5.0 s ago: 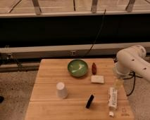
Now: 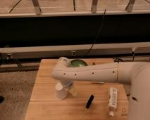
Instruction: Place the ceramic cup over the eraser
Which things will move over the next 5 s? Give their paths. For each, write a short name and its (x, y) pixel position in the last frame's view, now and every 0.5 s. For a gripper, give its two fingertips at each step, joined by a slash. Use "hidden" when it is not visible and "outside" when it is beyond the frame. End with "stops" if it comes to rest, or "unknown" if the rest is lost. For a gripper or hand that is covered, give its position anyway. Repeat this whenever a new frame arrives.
white ceramic cup: (61, 91) (58, 91) (55, 92) (52, 92) (50, 93) (49, 93) (48, 93) (44, 93) (41, 94) (39, 94) (38, 94)
robot's right gripper: (74, 94)/(62, 83) (72, 94)/(60, 84) (70, 95)/(57, 85) (68, 95)/(55, 86) (66, 96)/(53, 87) (66, 94)/(53, 85) (62, 93)/(48, 84) (55, 92)/(41, 84) (51, 94)/(35, 86) (47, 96)/(31, 88) (44, 97)/(28, 90)

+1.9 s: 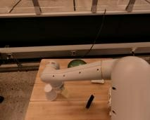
white ceramic cup: (50, 93) (49, 93) (49, 93) (45, 93) (41, 94) (39, 94) (38, 94) (38, 94) (40, 93) (42, 91) (44, 90)
robot's right gripper: (67, 96)/(53, 87) (67, 94)/(53, 85) (64, 93)/(50, 84) (56, 93)/(42, 84) (51, 93)/(36, 85) (48, 95)/(32, 88) (44, 97)/(28, 90) (43, 97)/(26, 90) (42, 95)/(25, 88) (39, 93)/(26, 88) (34, 92)/(31, 91)

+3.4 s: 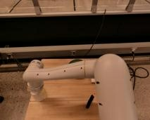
white ceramic cup: (38, 94) (40, 93) (42, 92) (44, 90) (46, 89) (48, 87) (50, 86) (52, 85) (54, 83) (56, 82) (60, 82)
robot's right gripper: (43, 97)/(26, 90) (42, 95)/(25, 89) (40, 93)/(25, 87) (35, 93)/(30, 91) (35, 88)/(34, 88) (38, 85)/(37, 85) (41, 83)/(40, 83) (44, 82)/(43, 81) (48, 79)/(47, 79) (52, 77)/(51, 77) (56, 76)/(55, 75)

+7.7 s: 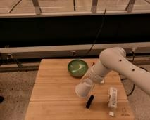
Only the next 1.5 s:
white ceramic cup: (84, 88) (83, 89) (79, 82) (85, 82)
robot's right gripper: (85, 84)/(84, 83) (85, 84)/(84, 83) (81, 78)/(80, 77) (86, 77)/(85, 76)

